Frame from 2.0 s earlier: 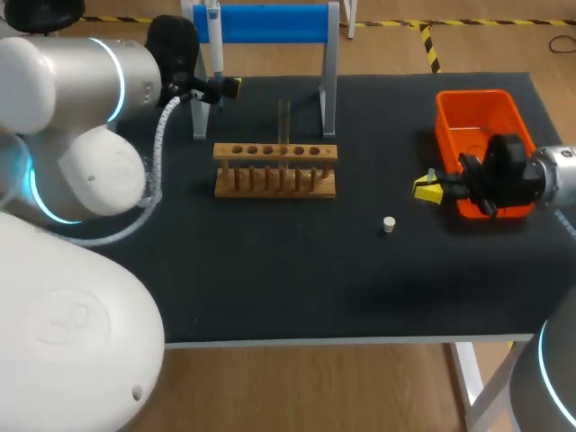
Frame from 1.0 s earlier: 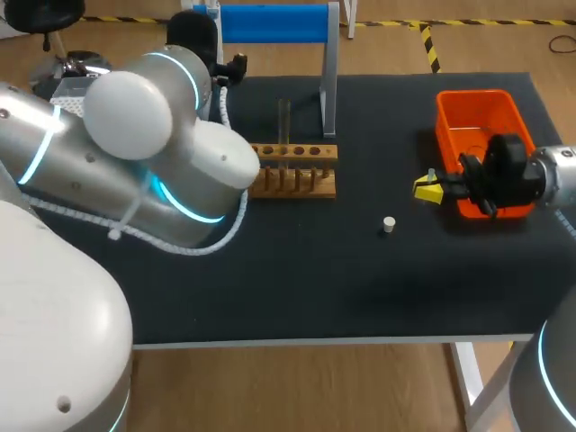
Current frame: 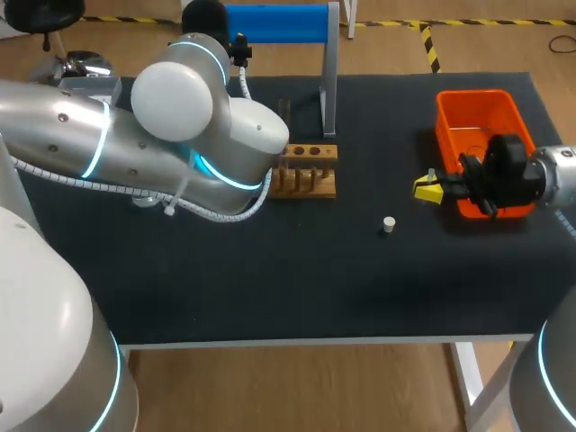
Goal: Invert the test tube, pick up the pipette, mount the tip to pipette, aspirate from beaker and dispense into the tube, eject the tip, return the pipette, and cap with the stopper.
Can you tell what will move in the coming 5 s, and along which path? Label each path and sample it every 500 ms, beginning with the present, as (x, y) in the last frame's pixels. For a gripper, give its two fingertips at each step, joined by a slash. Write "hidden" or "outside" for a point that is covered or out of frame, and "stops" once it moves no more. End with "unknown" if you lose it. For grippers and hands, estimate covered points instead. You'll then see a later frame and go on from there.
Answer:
robot's left gripper: (201, 35)/(236, 36) (199, 29)/(228, 30) (198, 24)/(224, 25) (202, 22)/(224, 23) (204, 24)/(224, 24) (204, 23)/(224, 24) (209, 24)/(220, 25) (208, 18)/(219, 19) (206, 3)/(218, 3) (209, 1)/(221, 3) (203, 4)/(215, 7)

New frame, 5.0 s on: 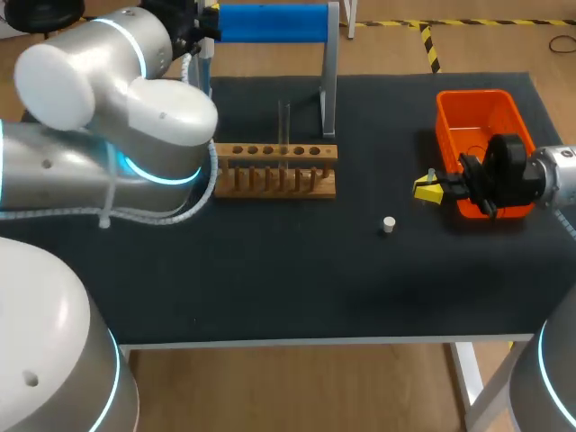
white and blue pipette: (206, 34) (196, 42) (202, 43) (226, 46) (255, 52) (285, 60) (314, 60) (331, 62) (336, 60) (338, 57) (338, 56)
robot's left gripper: (203, 4)/(215, 7) (196, 17)/(207, 21) (200, 16)/(211, 21) (232, 18)/(241, 25) (260, 23)/(267, 33) (295, 35)/(298, 45) (328, 34)/(331, 44) (345, 38)/(348, 49) (347, 32)/(349, 42) (352, 33)/(355, 43) (352, 31)/(355, 41)

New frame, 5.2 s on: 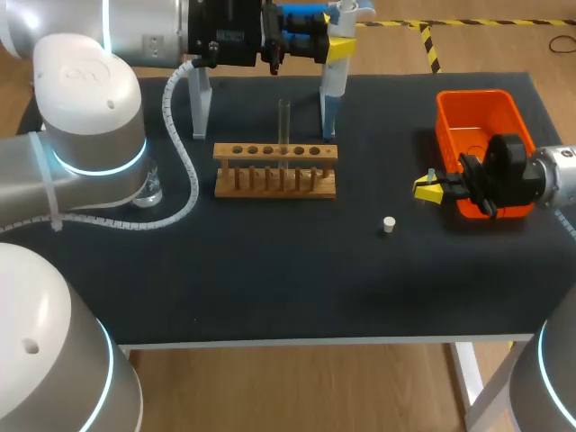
translucent blue pipette tip: (428, 183) (428, 183) (428, 183) (402, 180) (376, 175) (355, 168) (340, 165) (330, 165) (325, 163) stops
robot's right gripper: (412, 191)/(411, 189) (412, 191)/(411, 189) (412, 191)/(411, 189) (392, 190)/(391, 188) (361, 185)/(360, 182) (339, 176)/(338, 174) (323, 172)/(322, 170) (312, 172)/(311, 169) (310, 171)/(309, 168) stops

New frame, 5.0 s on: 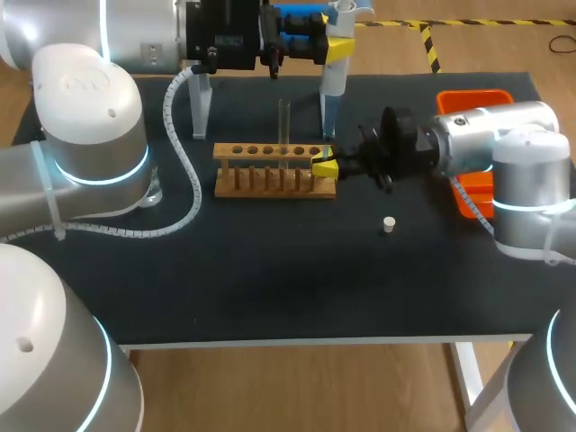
translucent blue pipette tip: (325, 160) (326, 159) (327, 157) (327, 155) (326, 154) (325, 153) (324, 153) (324, 150) (324, 145) (324, 145) (322, 151)
robot's right gripper: (309, 168)/(308, 166) (309, 166)/(308, 164) (311, 165)/(310, 162) (311, 163)/(310, 161) (311, 161)/(310, 158) (309, 161)/(308, 159) (308, 161)/(307, 158) (307, 158)/(306, 156) (308, 153)/(307, 150) (308, 145)/(307, 142) (323, 167)/(313, 143)

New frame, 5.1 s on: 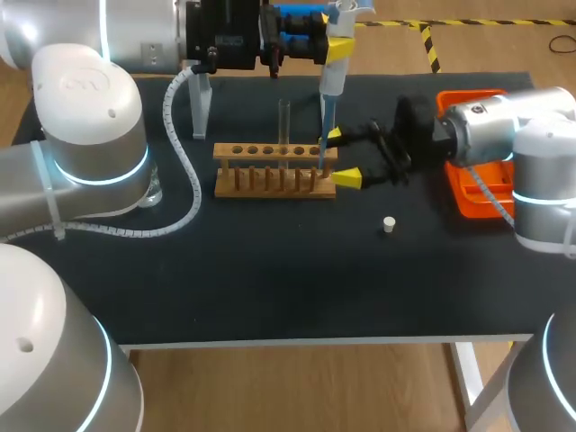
white and blue pipette: (337, 55) (337, 55) (337, 55) (326, 54) (265, 54) (197, 56) (145, 57) (125, 56) (120, 56) stops
translucent blue pipette tip: (322, 152) (322, 152) (322, 152) (311, 151) (257, 150) (201, 150) (160, 150) (144, 147) (141, 146) stops
robot's left gripper: (351, 30)/(354, 41) (351, 30)/(354, 41) (351, 30)/(354, 41) (342, 27)/(345, 37) (270, 30)/(275, 41) (199, 34)/(205, 43) (146, 37)/(153, 45) (127, 35)/(134, 43) (120, 37)/(127, 45) stops
robot's right gripper: (330, 176)/(317, 147) (364, 196)/(347, 159) stops

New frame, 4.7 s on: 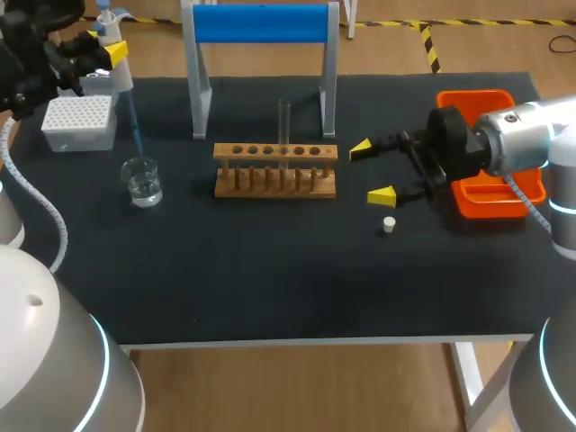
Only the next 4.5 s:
white and blue pipette: (116, 58) (115, 58) (115, 58) (115, 58) (115, 58) (115, 58) (115, 58) (115, 59) (115, 66) (115, 72)
translucent blue pipette tip: (140, 145) (140, 145) (140, 145) (140, 145) (140, 145) (140, 145) (140, 145) (140, 146) (140, 152) (141, 157)
robot's left gripper: (117, 36)/(125, 43) (116, 36)/(124, 44) (116, 36)/(124, 43) (116, 36)/(124, 43) (116, 36)/(124, 43) (116, 36)/(124, 44) (116, 36)/(124, 44) (116, 36)/(124, 44) (116, 36)/(124, 44) (116, 50)/(124, 57)
robot's right gripper: (364, 196)/(347, 159) (363, 199)/(346, 161) (300, 190)/(291, 154) (240, 193)/(242, 158) (208, 199)/(216, 164) (195, 201)/(206, 166) (183, 205)/(195, 171) stops

